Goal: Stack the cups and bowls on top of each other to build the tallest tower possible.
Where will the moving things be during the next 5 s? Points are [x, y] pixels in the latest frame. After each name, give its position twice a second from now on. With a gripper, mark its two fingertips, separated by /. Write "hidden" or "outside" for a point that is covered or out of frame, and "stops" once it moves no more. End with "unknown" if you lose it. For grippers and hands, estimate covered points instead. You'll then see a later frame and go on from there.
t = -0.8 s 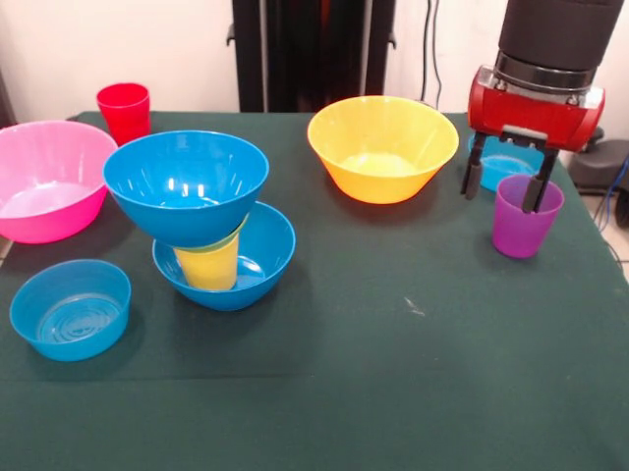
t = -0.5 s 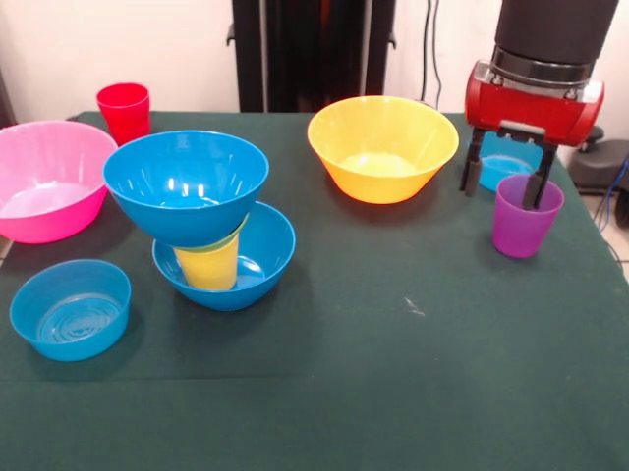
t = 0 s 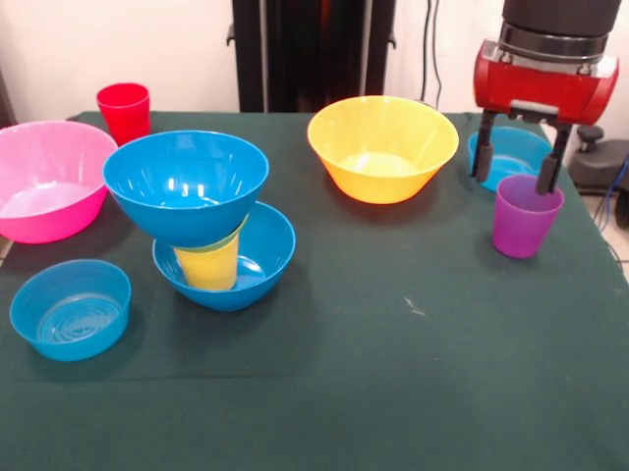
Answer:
gripper: [532, 197]/[485, 186] [553, 181]/[506, 172] [546, 175]/[503, 166] [538, 171]/[497, 162] [533, 176]/[493, 168] [537, 192]/[498, 185] [546, 200]/[508, 193] [538, 201]/[502, 194] [531, 194]/[495, 187] [517, 193]/[482, 186] [504, 201]/[469, 194]

